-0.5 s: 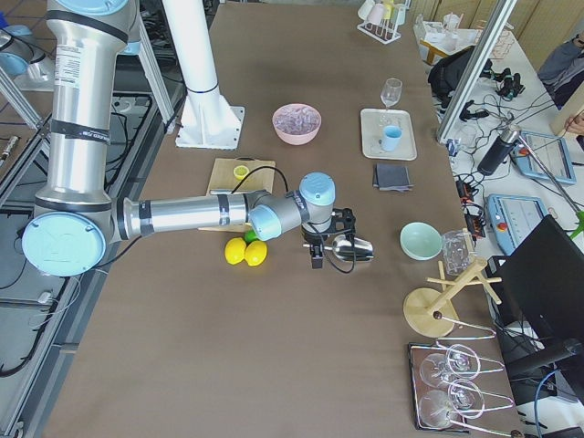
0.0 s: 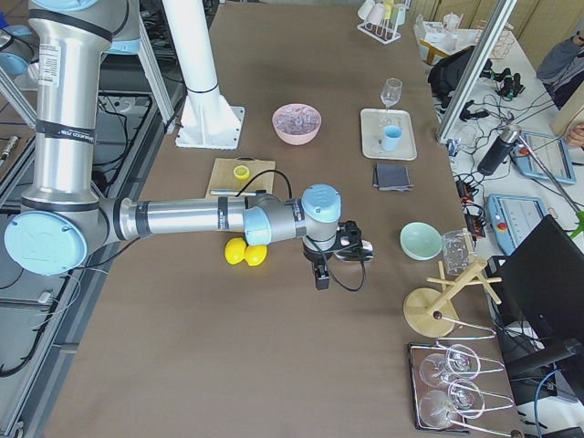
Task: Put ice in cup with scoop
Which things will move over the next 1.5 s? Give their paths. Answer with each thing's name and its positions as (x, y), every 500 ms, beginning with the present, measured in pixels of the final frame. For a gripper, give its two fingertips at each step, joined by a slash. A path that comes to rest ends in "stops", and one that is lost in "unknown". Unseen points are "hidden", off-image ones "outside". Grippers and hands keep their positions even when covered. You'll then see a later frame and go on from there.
robot's right gripper: (313, 258)/(319, 286) (307, 276)/(314, 307) (304, 286)/(309, 319) (303, 290)/(307, 322)

